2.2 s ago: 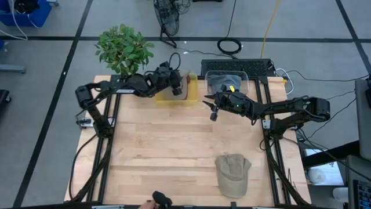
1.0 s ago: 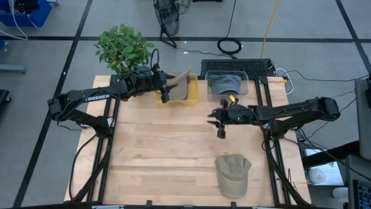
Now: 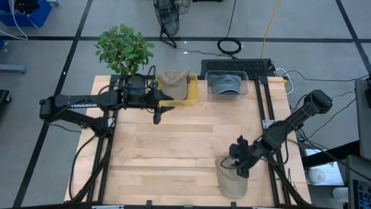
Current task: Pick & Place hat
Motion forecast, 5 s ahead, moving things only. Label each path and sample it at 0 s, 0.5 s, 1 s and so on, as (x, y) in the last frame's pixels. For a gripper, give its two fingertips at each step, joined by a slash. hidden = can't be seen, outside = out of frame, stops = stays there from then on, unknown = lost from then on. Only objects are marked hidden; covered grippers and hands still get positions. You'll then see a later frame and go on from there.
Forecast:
khaki baseball cap: (232, 175) (232, 175) (232, 175) (232, 175) (225, 170) (209, 153) (192, 127) (185, 112) (177, 98) (173, 89) (173, 90)
robot's left gripper: (174, 99)/(175, 106) (179, 106)/(180, 114) (183, 113)/(185, 120) (183, 113)/(185, 120) (183, 112)/(184, 120) (175, 113)/(175, 121) (173, 112)/(174, 120) (168, 109)/(169, 118) (158, 103)/(160, 112) (155, 93)/(157, 101) (154, 90)/(157, 98)
robot's right gripper: (231, 166)/(232, 160) (235, 180)/(235, 171) (238, 181)/(237, 174) (236, 178)/(235, 175) (233, 175)/(233, 174) (211, 156)/(211, 156) (195, 124)/(195, 124) (181, 106)/(181, 106) (174, 93)/(174, 93) (175, 84)/(175, 84) (175, 86)/(175, 84)

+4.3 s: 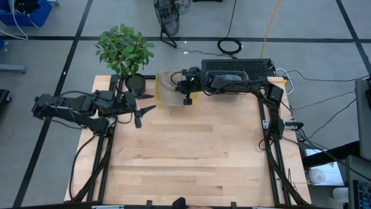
robot's left gripper: (155, 96)/(157, 105) (154, 91)/(157, 99) (154, 91)/(157, 99) (154, 92)/(157, 100) (159, 91)/(162, 98) (158, 87)/(161, 94) (157, 88)/(161, 95) (165, 103)/(168, 109) (181, 118)/(181, 125) (176, 113)/(179, 119) (175, 115)/(178, 120)
robot's right gripper: (175, 88)/(175, 88) (175, 84)/(175, 84) (176, 90)/(176, 86) (180, 109)/(179, 104) (181, 109)/(182, 105) (183, 106)/(184, 102) (187, 108)/(189, 105) (195, 104)/(196, 100) (206, 102)/(207, 98) (212, 105)/(212, 101) (211, 107)/(212, 104)

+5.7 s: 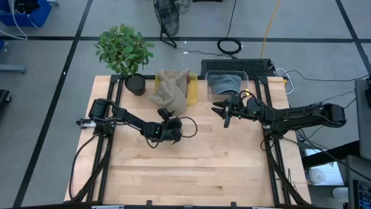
khaki baseball cap: (171, 92) (171, 92) (171, 92) (171, 92) (171, 92) (172, 92) (173, 88) (176, 82) (176, 80) (173, 81) (171, 83)
robot's left gripper: (176, 111)/(178, 117) (173, 108)/(177, 113) (164, 104)/(169, 108) (163, 103)/(167, 108) (167, 97)/(171, 103) (169, 100)/(169, 100) (172, 100)/(172, 100) (173, 94)/(173, 94) (172, 86)/(172, 86) stops

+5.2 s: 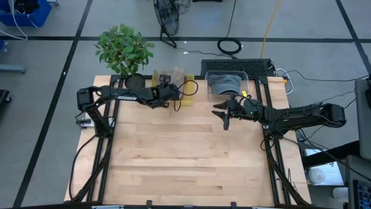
robot's left gripper: (169, 86)/(169, 87) (167, 86)/(167, 88) (170, 86)/(170, 87) (168, 87)/(168, 88) (169, 84)/(170, 91) (168, 83)/(170, 89) (168, 83)/(171, 87) (169, 83)/(170, 84) (174, 87)/(174, 88) (174, 80)/(175, 81) (177, 92)/(178, 93)

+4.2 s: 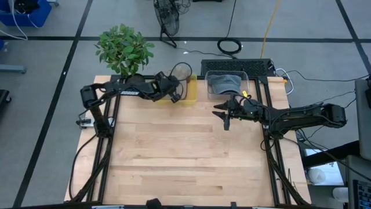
robot's left gripper: (173, 86)/(174, 87) (174, 80)/(175, 82) (180, 98)/(180, 100) (177, 107)/(178, 108) (175, 105)/(175, 106) (175, 106)/(175, 107) (174, 105)/(174, 106) (176, 112)/(177, 113) (183, 110)/(184, 111) (182, 105)/(183, 106) (183, 107)/(184, 108)
robot's right gripper: (212, 110)/(213, 106) (212, 111)/(213, 107) (212, 111)/(214, 107) (220, 109)/(223, 106) (226, 101)/(229, 99) (226, 98)/(230, 96) (221, 102)/(223, 100) (215, 107)/(217, 105) (215, 113)/(217, 110) (215, 115)/(218, 112) (215, 116)/(217, 113)

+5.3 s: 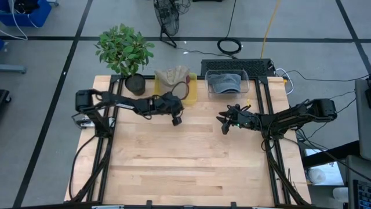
robot's left gripper: (184, 108)/(184, 109) (180, 113)/(181, 114) (166, 113)/(166, 114) (156, 113)/(156, 114) (154, 118)/(154, 119) (151, 117)/(152, 119) (148, 117)/(149, 119) (150, 119)/(150, 120) (149, 119)/(149, 120) stops
robot's right gripper: (215, 116)/(217, 113) (214, 116)/(215, 112) (211, 119)/(212, 115) (217, 115)/(218, 110) (220, 119)/(220, 115) (224, 121)/(224, 117) (224, 123)/(225, 119) (224, 124)/(225, 119) (226, 126)/(226, 121) (229, 124)/(229, 119) (231, 123)/(231, 119)

